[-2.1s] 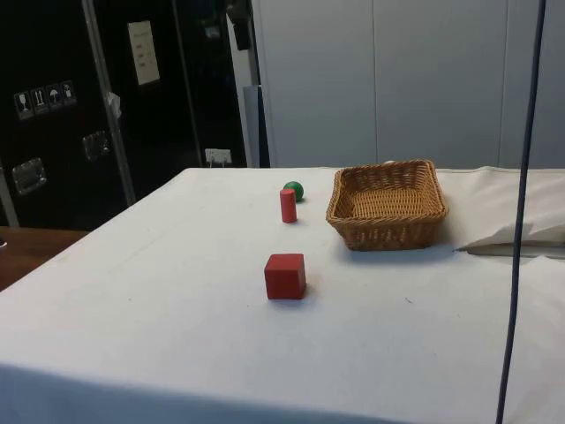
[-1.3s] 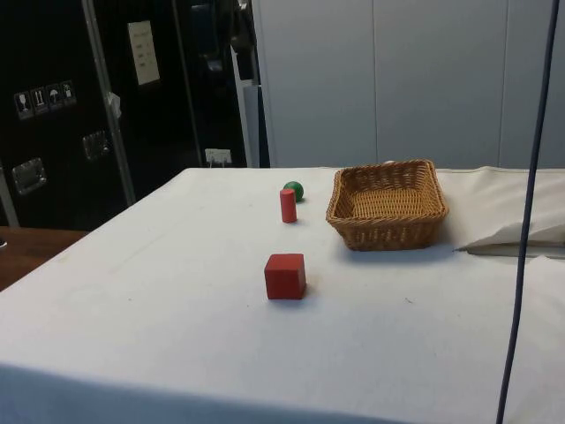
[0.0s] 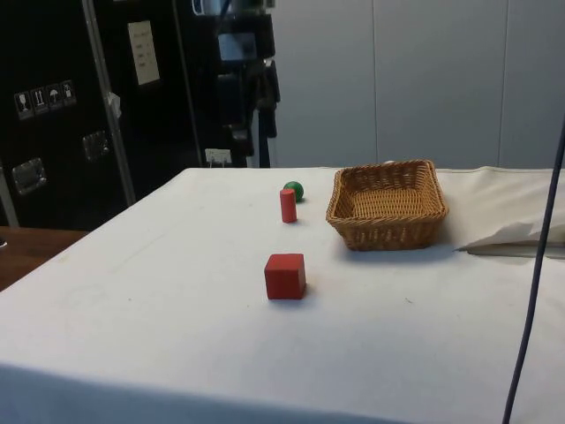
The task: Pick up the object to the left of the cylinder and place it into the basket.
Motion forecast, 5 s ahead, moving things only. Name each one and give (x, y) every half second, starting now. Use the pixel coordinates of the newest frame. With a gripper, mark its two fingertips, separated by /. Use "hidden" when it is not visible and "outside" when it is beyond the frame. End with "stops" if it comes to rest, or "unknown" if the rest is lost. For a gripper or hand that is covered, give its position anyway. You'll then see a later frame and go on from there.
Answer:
red cube: (285, 276) (285, 276) (285, 276) (285, 276) (285, 276) (285, 276) (286, 274) (287, 261) (287, 242) (285, 221) (291, 204)
black robot gripper: (245, 155)/(269, 136) (251, 182)/(274, 162) (260, 210)/(280, 186) (264, 235)/(283, 208) (271, 255)/(286, 228) (276, 275)/(289, 249) (280, 285)/(290, 262) (282, 275)/(290, 255) (280, 254)/(289, 236) (278, 232)/(288, 215) (284, 214)/(292, 199)

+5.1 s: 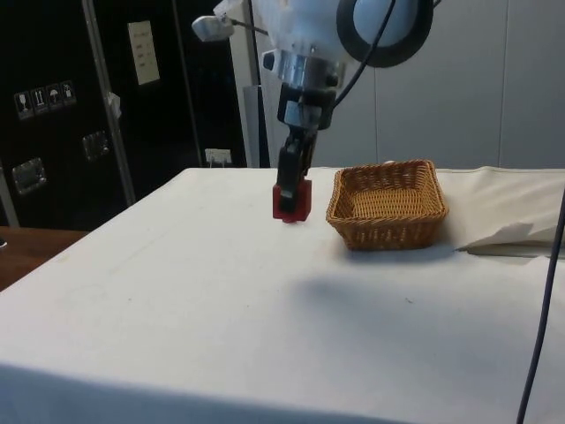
red cube: (292, 201) (299, 191) (312, 194) (331, 192) (347, 187) (359, 187) (371, 189) (378, 192) (382, 196) stops
black robot gripper: (286, 210)/(293, 196) (295, 201)/(299, 187) (309, 205)/(312, 190) (328, 202)/(331, 187) (345, 196)/(347, 183) (358, 197)/(359, 183) (371, 200)/(371, 185) (379, 203)/(377, 188) (384, 205)/(379, 185) (369, 197)/(365, 175) (345, 181)/(343, 161)

